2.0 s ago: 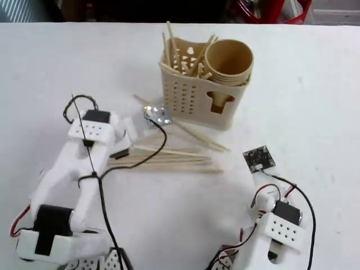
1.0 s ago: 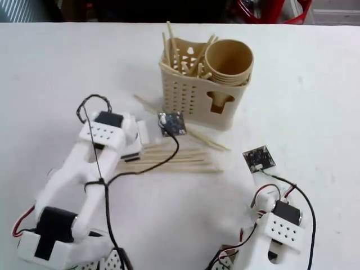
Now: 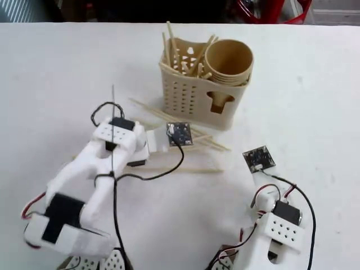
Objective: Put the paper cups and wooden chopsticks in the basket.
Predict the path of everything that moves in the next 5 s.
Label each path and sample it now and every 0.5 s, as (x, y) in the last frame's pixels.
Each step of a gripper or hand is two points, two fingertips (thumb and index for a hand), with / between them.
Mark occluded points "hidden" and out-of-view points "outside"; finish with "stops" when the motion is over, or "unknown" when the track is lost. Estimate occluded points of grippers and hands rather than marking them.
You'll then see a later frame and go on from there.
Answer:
wooden chopstick: (168, 170) (168, 170) (168, 170) (168, 170) (168, 170) (168, 170) (168, 170) (168, 170) (169, 157) (176, 115) (181, 50)
wooden chopstick: (159, 147) (159, 138) (160, 141) (162, 151) (163, 167) (164, 172) (164, 173) (164, 173) (166, 160) (174, 120) (179, 52)
wooden chopstick: (147, 152) (146, 152) (146, 152) (144, 154) (137, 155) stops
wooden chopstick: (155, 150) (155, 142) (157, 144) (161, 153) (165, 163) stops
left gripper: (141, 154)/(140, 149) (138, 147)/(137, 142) (141, 150)/(139, 142) (146, 160)/(142, 147) (147, 175)/(144, 158) (149, 179)/(147, 161) (149, 178)/(147, 160) (150, 175)/(149, 165) (153, 162)/(152, 157) (155, 125)/(154, 119) (175, 77)/(171, 73)

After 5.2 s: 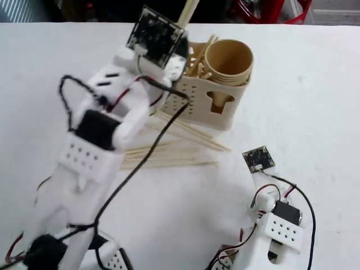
wooden chopstick: (183, 24) (187, 22) (185, 29) (184, 33) (184, 35) (186, 36) (190, 37) (188, 36) (185, 35) (185, 35) (191, 45)
wooden chopstick: (181, 24) (184, 22) (182, 29) (179, 34) (178, 36) (181, 39) (185, 45) (185, 49) (185, 53) stops
left gripper: (183, 57)/(178, 55) (190, 29)/(183, 27) (190, 28)/(180, 25) (173, 23)/(158, 19) (150, 26)/(136, 23) (156, 28)/(146, 25) (180, 24)/(172, 21) (189, 16)/(181, 13) (142, 5)/(132, 2) (165, 11)/(155, 8) (181, 22)/(173, 18)
human hand: outside outside outside outside (97, 260)/(91, 226) (103, 263)/(102, 233) (114, 267)/(120, 244) outside outside outside outside

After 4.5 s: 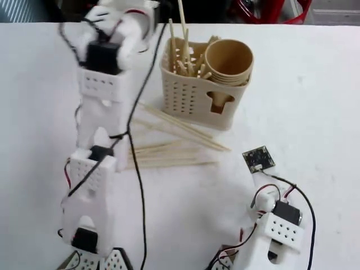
wooden chopstick: (185, 35) (191, 45) (193, 53) (184, 54) (183, 53) (181, 52) (180, 51) stops
wooden chopstick: (185, 53) (185, 54) (183, 54) (175, 54) (175, 54) (174, 51) (174, 49) stops
wooden chopstick: (174, 49) hidden hidden (170, 50) (169, 49) (166, 53) hidden (127, 101) stops
left gripper: (165, 11)/(155, 8) (181, 22)/(173, 18) (192, 27)/(184, 23) (182, 15)/(172, 11) (177, 23)/(168, 19) (178, 27)/(170, 22) (183, 32)/(175, 27) (183, 45)/(174, 39) (160, 50)/(148, 42) (112, 80)/(97, 69) (108, 113)/(95, 101)

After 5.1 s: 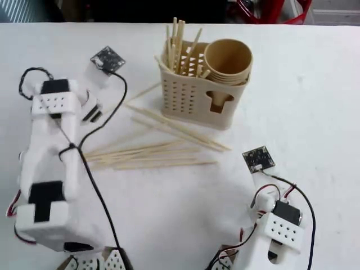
wooden chopstick: (179, 49) (179, 49) (179, 49) (179, 49) (179, 49) (179, 49) hidden hidden hidden (188, 52) (188, 52)
wooden chopstick: (174, 47) (174, 47) (174, 47) (174, 47) (174, 47) (174, 47) hidden hidden hidden (186, 52) (186, 52)
wooden chopstick: (127, 101) (127, 101) (123, 100) (105, 97) (91, 76) (143, 33) (166, 28) (188, 26) (187, 46) stops
left gripper: (110, 120)/(97, 107) (114, 114)/(103, 103) (119, 107)/(112, 99) (111, 97)/(107, 94) (96, 82)/(91, 79) (144, 63)/(138, 60) (171, 44)/(165, 41) (195, 28)/(188, 26) (174, 42)/(160, 38) (90, 87)/(73, 87) (55, 107)/(40, 109)
right gripper: (256, 207)/(263, 204) (256, 207)/(263, 204) (256, 207)/(263, 204) (256, 207)/(263, 204) (256, 207)/(263, 204) (256, 207)/(263, 204) (256, 207)/(263, 204) (256, 207)/(263, 204) (256, 205)/(263, 202) (246, 194)/(253, 190) (200, 181)/(205, 171)

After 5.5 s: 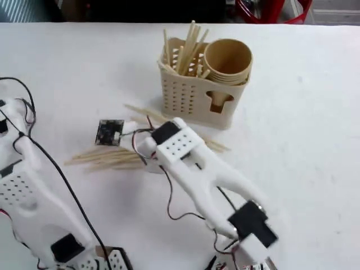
wooden chopstick: (136, 155) (143, 157) (147, 152) (156, 138) (144, 79) (226, 27) (200, 16) (190, 11) (196, 16) (193, 31) (187, 51)
wooden chopstick: (149, 152) (149, 152) (149, 150) (154, 137) (147, 128) (147, 128) (147, 128) (147, 128) (147, 128) (147, 128) hidden
wooden chopstick: (165, 165) (165, 163) (169, 159) stops
right gripper: (155, 168)/(156, 151) (144, 167)/(143, 151) (147, 156)/(149, 148) (154, 141)/(157, 136) (152, 91)/(156, 87) (222, 35)/(228, 33) (197, 16)/(204, 14) (188, 4)/(195, 2) (194, 4)/(203, 2) (184, 29)/(196, 24) (168, 81)/(178, 73)

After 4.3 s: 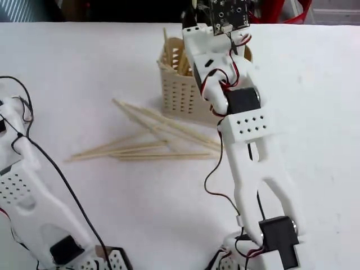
wooden chopstick: (195, 22) (189, 43) (184, 63) (181, 75) (181, 75) (181, 75) (181, 75) (181, 75) (181, 75) hidden hidden
wooden chopstick: (147, 128) hidden hidden hidden hidden hidden (147, 128) (147, 128) (147, 122) (150, 76) (161, 30)
right gripper: (190, 8)/(202, 5) (175, 60)/(185, 54) (159, 113)/(168, 103) (149, 147)/(156, 134) (149, 147)/(156, 135) (152, 142)/(160, 131) (156, 138)/(163, 128) (154, 137)/(160, 130) (152, 129)/(156, 125) (154, 86)/(159, 82) (162, 38)/(168, 35)

